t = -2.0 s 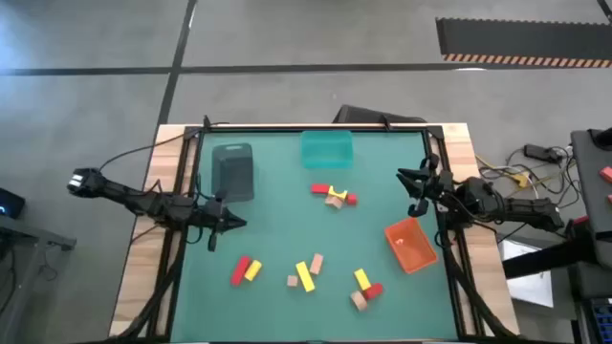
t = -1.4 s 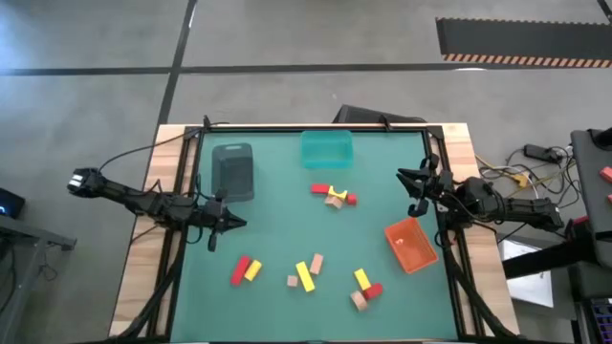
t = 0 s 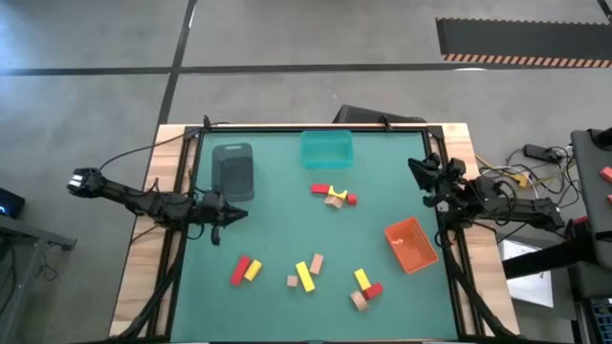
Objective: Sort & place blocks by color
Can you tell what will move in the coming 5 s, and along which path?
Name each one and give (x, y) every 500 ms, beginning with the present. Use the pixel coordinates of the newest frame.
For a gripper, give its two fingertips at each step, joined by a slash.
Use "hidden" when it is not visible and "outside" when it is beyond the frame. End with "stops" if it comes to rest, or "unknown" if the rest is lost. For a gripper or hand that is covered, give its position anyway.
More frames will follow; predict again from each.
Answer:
robot's left gripper: (248, 215)/(248, 215) (218, 180)/(218, 180) (203, 169)/(203, 169) (228, 159)/(228, 159) (247, 170)/(247, 170) (250, 171)/(250, 171) (248, 169)/(248, 169) stops
robot's right gripper: (397, 165)/(397, 163) (382, 152)/(383, 150) (363, 150)/(365, 148) (352, 149)/(355, 147) (345, 155)/(347, 152) (334, 182)/(334, 179) (331, 180)/(332, 175) (340, 195)/(341, 187) (340, 199)/(340, 193) (340, 197)/(340, 196) (346, 190)/(346, 189)

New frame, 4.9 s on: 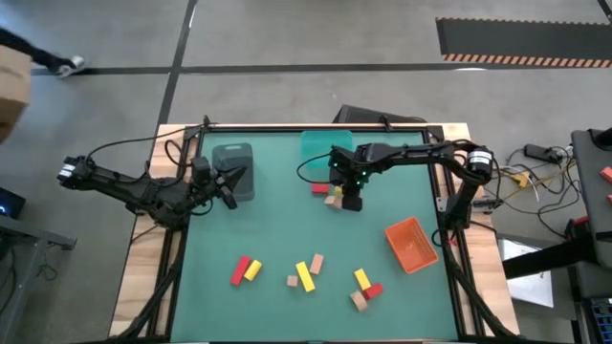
yellow arch block: (342, 191) (339, 166) (330, 139) (325, 138) (325, 144) (324, 147) (323, 148) hidden hidden (323, 148) (323, 148)
robot's left gripper: (246, 167)/(246, 167) (246, 167)/(246, 167) (246, 167)/(246, 167) (246, 166)/(246, 166) (243, 162)/(243, 162) (243, 162)/(243, 162) (244, 162)/(244, 162) (261, 188)/(261, 188) (265, 247)/(265, 247) (242, 267)/(242, 267) (240, 267)/(245, 269)
robot's right gripper: (344, 192)/(344, 192) (341, 167)/(341, 167) (332, 140)/(332, 140) (326, 142)/(326, 142) (325, 149)/(325, 148) (325, 149)/(325, 148) (322, 144)/(323, 139) (318, 149)/(319, 147) (328, 175)/(328, 173) (340, 215)/(340, 212) (341, 231)/(341, 228)

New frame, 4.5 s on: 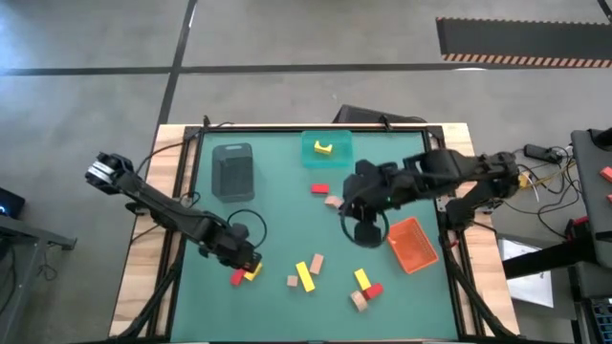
long red block: (240, 270) (240, 270) (239, 270) (239, 268) (240, 261) (235, 229) (230, 191) (229, 171) (231, 167) stops
robot's left gripper: (242, 267)/(242, 267) (240, 267)/(245, 269) (237, 265)/(247, 270) (238, 265)/(244, 268) (243, 263)/(249, 266) (234, 221)/(240, 222) (232, 182)/(238, 184) (227, 165)/(234, 166) (229, 163)/(236, 164) stops
robot's right gripper: (340, 215)/(340, 212) (341, 231)/(341, 228) (341, 230)/(341, 228) (341, 230)/(341, 228) (341, 228)/(341, 225) (341, 228)/(341, 225) (342, 224)/(342, 222) (341, 221)/(341, 218) stops

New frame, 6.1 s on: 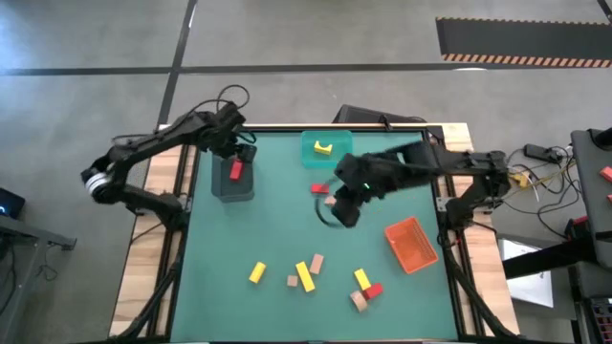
robot's left gripper: (235, 155)/(246, 158) (239, 162)/(249, 167) (256, 164)/(263, 170) (268, 167)/(274, 173) (271, 169)/(279, 175) stops
robot's right gripper: (335, 195)/(336, 193) (322, 188)/(322, 186) (326, 196)/(326, 196) (334, 196)/(334, 196) (336, 200)/(338, 193) (334, 204)/(338, 191) (333, 202)/(337, 191) (330, 206)/(334, 195) (331, 205)/(334, 198) (334, 201)/(336, 195) (347, 210)/(352, 205)

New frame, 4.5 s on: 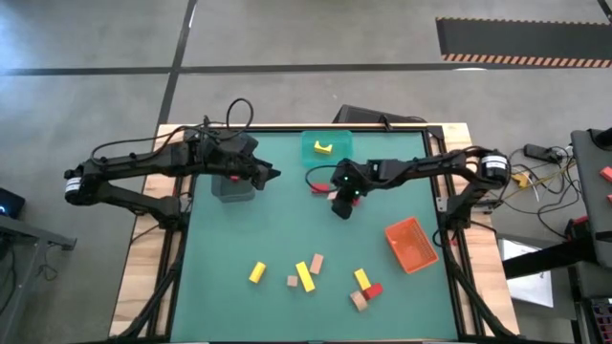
natural wood triangular block: (336, 197) hidden hidden hidden hidden hidden hidden (404, 245) stops
robot's left gripper: (272, 167)/(280, 173) (271, 170)/(279, 176) (271, 170)/(279, 176) (271, 170)/(279, 176) (271, 170)/(279, 176) (271, 170)/(279, 176) (272, 175)/(280, 181) (277, 184)/(284, 188) (274, 245)/(282, 247) (260, 294)/(271, 296) (258, 278)/(267, 283)
robot's right gripper: (334, 201)/(336, 195) (347, 210)/(352, 205) (374, 245)/(379, 241) (406, 252)/(411, 248) (405, 242)/(411, 237) (404, 245)/(412, 238) (387, 240)/(395, 234) (371, 214)/(379, 209) (368, 198)/(375, 190) stops

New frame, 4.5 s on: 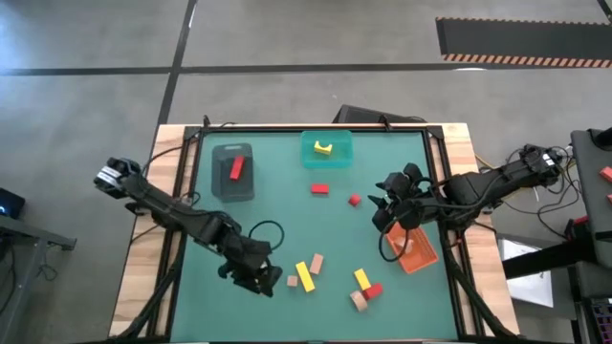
yellow cylinder block: hidden hidden hidden (257, 272) (256, 272) (258, 266) (272, 237) (285, 208) (290, 200) (291, 194) (296, 191)
robot's left gripper: (260, 294)/(271, 296) (258, 278)/(267, 283) (256, 273)/(264, 279) (251, 266)/(264, 276) (253, 269)/(260, 274) (258, 269)/(263, 273) (279, 223)/(282, 229) (293, 198)/(293, 207) (295, 194)/(296, 203) (297, 187)/(297, 196) (301, 184)/(301, 193)
robot's right gripper: (369, 196)/(375, 186) (369, 196)/(375, 186) (369, 196)/(375, 186) (369, 197)/(375, 187) (369, 197)/(375, 187) (366, 200)/(372, 190) (353, 189)/(358, 178) (349, 188)/(350, 174) (325, 191)/(327, 176) (317, 203)/(318, 190) (302, 205)/(303, 192)

